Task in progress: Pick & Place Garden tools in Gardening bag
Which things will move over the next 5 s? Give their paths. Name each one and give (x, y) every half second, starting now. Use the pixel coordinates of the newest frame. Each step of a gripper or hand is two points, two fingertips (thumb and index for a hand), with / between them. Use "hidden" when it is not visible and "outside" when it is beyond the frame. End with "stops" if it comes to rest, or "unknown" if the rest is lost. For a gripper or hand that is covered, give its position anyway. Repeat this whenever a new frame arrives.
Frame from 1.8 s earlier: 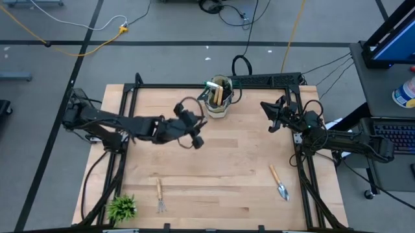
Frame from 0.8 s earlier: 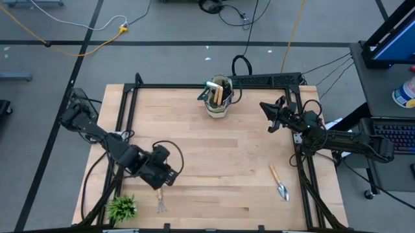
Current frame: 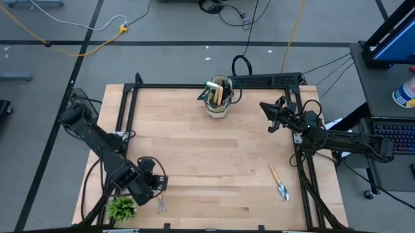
wooden-handled hand rake: (160, 196) (160, 196) (160, 196) (161, 196) (162, 193) (164, 190) (170, 182) (187, 152) (199, 121) (209, 94) (212, 91)
robot's left gripper: (157, 183)/(161, 184) (156, 185)/(160, 185) (156, 185)/(160, 185) (152, 186)/(162, 186) (154, 191)/(163, 192) (159, 187)/(161, 187) (173, 172)/(175, 172) (193, 147)/(194, 149) (208, 116)/(209, 117) (213, 87)/(214, 89) (223, 79)/(224, 80)

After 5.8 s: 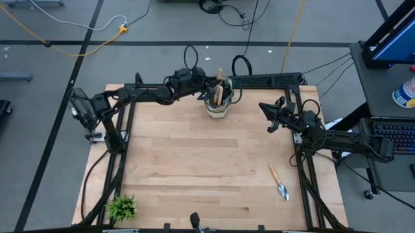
wooden-handled hand rake: (218, 85) (219, 87) (219, 89) (220, 93) stops
robot's left gripper: (219, 79)/(220, 80) (221, 80)/(223, 82) (221, 88)/(222, 90) (219, 91)/(223, 95) (212, 86)/(218, 93) (199, 95)/(205, 102) (198, 102)/(204, 110) (188, 115)/(192, 124) (171, 119)/(173, 128) (164, 121)/(165, 131) (164, 126)/(163, 136)
robot's right gripper: (259, 103)/(259, 103) (259, 104)/(259, 104) (259, 104)/(259, 104) (259, 104)/(259, 104) (259, 104)/(259, 104) (251, 128)/(251, 128) (249, 137)/(249, 137) (249, 146)/(249, 146) (258, 158)/(258, 158) (267, 178)/(267, 178) (271, 179)/(272, 178)

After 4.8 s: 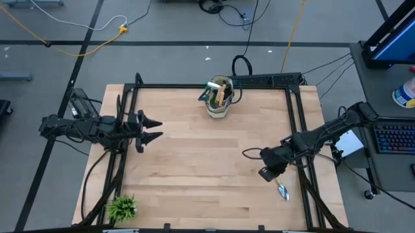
wooden-handled trowel: (279, 183) (279, 183) (279, 183) (279, 183) (276, 183) (268, 179) (239, 159) (233, 123) (234, 98) (223, 87) (219, 90)
robot's left gripper: (163, 124)/(163, 133) (163, 130)/(162, 140) (163, 130)/(162, 140) (163, 131)/(162, 140) (163, 130)/(162, 140) (163, 130)/(162, 140) (161, 131)/(159, 141) (161, 131)/(159, 141) (160, 129)/(160, 139) (160, 124)/(161, 134) (160, 125)/(161, 134)
robot's right gripper: (269, 179)/(269, 179) (273, 178)/(277, 176) (273, 177)/(279, 176) (271, 176)/(277, 175) (275, 174)/(277, 175) (267, 171)/(269, 171) (239, 151)/(240, 151) (237, 117)/(237, 116) (239, 91)/(240, 90) (224, 79)/(226, 78) (216, 80)/(218, 79)

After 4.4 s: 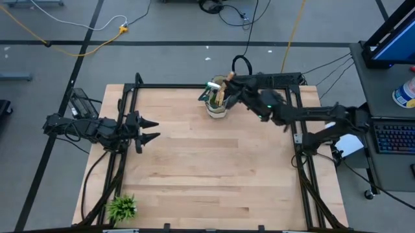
wooden-handled trowel: (224, 87) (219, 89) (216, 92) (216, 93) (219, 95) (221, 96) (222, 98) stops
robot's left gripper: (160, 124)/(161, 134) (160, 125)/(161, 134) (160, 125)/(161, 134) (160, 125)/(161, 134) (160, 125)/(161, 134) (160, 125)/(161, 134) (157, 127)/(157, 137) (153, 125)/(152, 135) (158, 130)/(158, 140) stops
robot's right gripper: (228, 80)/(229, 79) (216, 79)/(218, 78) (214, 85)/(216, 85) (214, 89)/(216, 88) (215, 92)/(221, 89) (216, 85)/(223, 81) (221, 86)/(221, 85) (233, 95)/(233, 95) (254, 107)/(254, 107) (262, 115)/(262, 115) (259, 124)/(259, 124)

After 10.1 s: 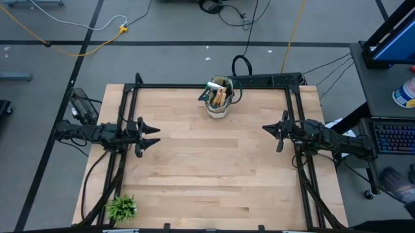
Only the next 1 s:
gloved human hand: (410, 172)/(388, 168) (403, 170)/(382, 167) (396, 169)/(375, 167)

